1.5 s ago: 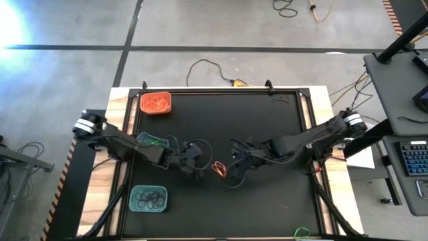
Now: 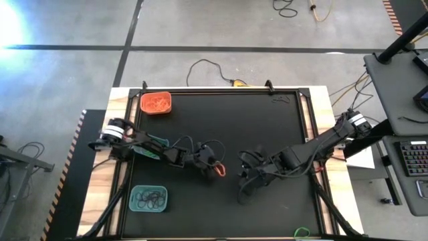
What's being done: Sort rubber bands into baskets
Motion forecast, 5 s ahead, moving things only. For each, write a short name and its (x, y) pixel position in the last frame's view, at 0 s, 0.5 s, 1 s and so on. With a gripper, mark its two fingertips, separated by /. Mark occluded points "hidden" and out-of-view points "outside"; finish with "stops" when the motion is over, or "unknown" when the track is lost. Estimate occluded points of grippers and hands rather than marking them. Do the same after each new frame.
orange rubber band: (219, 169) (216, 160) (212, 151) (194, 133) (172, 112) (159, 100) (158, 102) stops
left gripper: (217, 167)/(215, 171) (214, 158)/(212, 161) (211, 149)/(209, 152) (193, 131)/(192, 133) (171, 111)/(172, 113) (157, 99)/(160, 101) (155, 99)/(162, 103) (154, 100)/(163, 105) (152, 97)/(164, 104) (173, 125)/(178, 136) (199, 161)/(194, 177)
right gripper: (239, 170)/(243, 183) (239, 171)/(243, 184) (239, 171)/(243, 185) (239, 172)/(243, 185) (239, 173)/(243, 185) (240, 176)/(244, 188) (243, 181)/(246, 193) (245, 187)/(248, 198) (244, 186)/(247, 198) stops

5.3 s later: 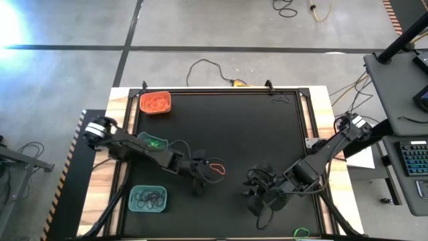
orange rubber band: (218, 169) (218, 169) (218, 166) (214, 160) hidden hidden (159, 100) (157, 102) (156, 102) hidden hidden
left gripper: (209, 163)/(204, 178) (213, 163)/(210, 176) (216, 163)/(214, 170) (211, 159)/(211, 161) (190, 134)/(190, 137) (166, 107)/(167, 109) (157, 99)/(159, 101) (155, 101)/(160, 104) (155, 102)/(165, 109) (162, 115)/(167, 126) (171, 141)/(170, 153)
right gripper: (243, 183)/(245, 195) (243, 182)/(245, 195) (242, 181)/(245, 194) (242, 181)/(245, 193) (241, 180)/(244, 193) (241, 179)/(243, 192) (241, 179)/(243, 192) (241, 180)/(244, 193) (246, 190)/(250, 202) (258, 208)/(266, 218) (277, 221)/(287, 228)

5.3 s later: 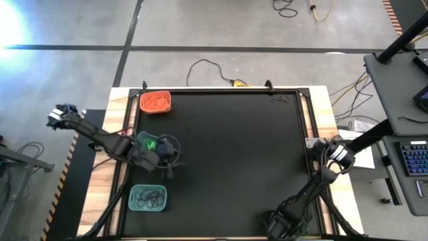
green rubber band: (302, 232) (300, 233) (290, 233) (279, 233) (278, 233) (279, 233) (275, 230) (250, 208) (215, 170) (212, 151) (212, 151)
left gripper: (177, 157)/(171, 170) (177, 158)/(171, 171) (177, 159)/(171, 172) (177, 159)/(171, 172) (177, 159)/(171, 172) (177, 159)/(171, 172) (177, 159)/(171, 172) (175, 160)/(169, 173) (172, 161)/(166, 175) (172, 158)/(166, 171) (189, 142)/(185, 157)
right gripper: (288, 228)/(299, 234) (291, 230)/(297, 233) (283, 229)/(288, 232) (265, 225)/(274, 232) (265, 227)/(275, 233) (273, 230)/(280, 234) (269, 228)/(272, 230) (244, 206)/(246, 208) (213, 168)/(213, 171) (212, 148)/(213, 153) (216, 139)/(219, 153)

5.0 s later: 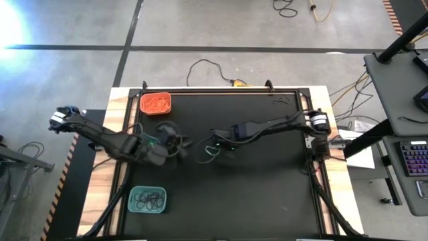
green rubber band: (212, 151) (212, 151) (212, 151) (212, 151) (213, 151) (202, 147) hidden hidden hidden hidden (152, 148)
left gripper: (189, 142)/(185, 157) (200, 144)/(197, 158) (211, 145)/(209, 159) (212, 148)/(211, 156) (213, 150)/(212, 154) (203, 146)/(202, 149) (175, 141)/(174, 144) (158, 145)/(158, 148) (155, 145)/(154, 150) (156, 142)/(153, 153) (159, 138)/(155, 149)
right gripper: (216, 139)/(219, 153) (230, 142)/(234, 155) (245, 144)/(249, 158) (243, 149)/(247, 163) (240, 155)/(245, 168) (238, 149)/(243, 164) (235, 144)/(241, 158) (235, 140)/(242, 153) (246, 131)/(248, 144) (256, 112)/(254, 125) (272, 95)/(266, 105)

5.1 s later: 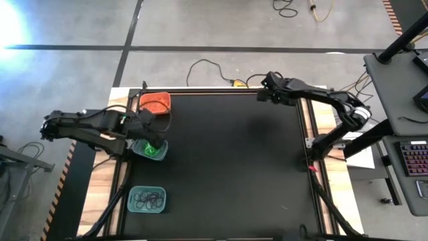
black rubber band: hidden hidden (281, 100) hidden hidden hidden hidden hidden (190, 208) stops
left gripper: (159, 137)/(156, 148) (161, 135)/(157, 147) (162, 133)/(159, 145) (163, 134)/(159, 146) (162, 136)/(158, 148) (161, 138)/(156, 150) (161, 151)/(154, 162) (159, 170)/(150, 180) (162, 189)/(151, 197) (181, 202)/(171, 212) (191, 204)/(182, 215)
right gripper: (275, 92)/(268, 101) (276, 95)/(272, 101) (278, 97)/(275, 101) (266, 114)/(264, 116) (245, 139)/(244, 141) (224, 165)/(225, 167) (209, 182)/(211, 185) (199, 194)/(201, 197) (194, 206)/(197, 210) (210, 213)/(217, 224) (213, 215)/(221, 227)

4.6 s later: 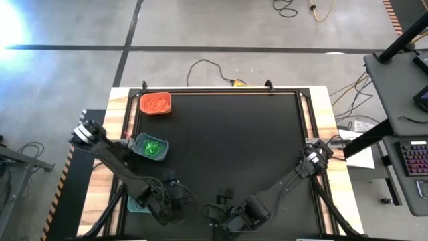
black rubber band: (189, 210) (189, 210) (189, 210) hidden hidden hidden (148, 198) stops
left gripper: (185, 204)/(175, 215) (190, 205)/(182, 214) (184, 208)/(182, 211) (170, 209)/(168, 211) (154, 204)/(152, 206) (150, 198)/(144, 203) (149, 200)/(138, 208) (144, 190)/(133, 197) (142, 173)/(133, 181) (147, 166)/(142, 172) (148, 150)/(146, 153)
right gripper: (213, 215)/(221, 227) (214, 216)/(221, 228) (218, 221)/(227, 232) (231, 226)/(240, 236) (236, 228)/(246, 238) (236, 227)/(245, 237) (220, 211)/(228, 223) (210, 179)/(216, 193) (210, 157)/(213, 168) (194, 149)/(195, 154) (188, 151)/(188, 153)

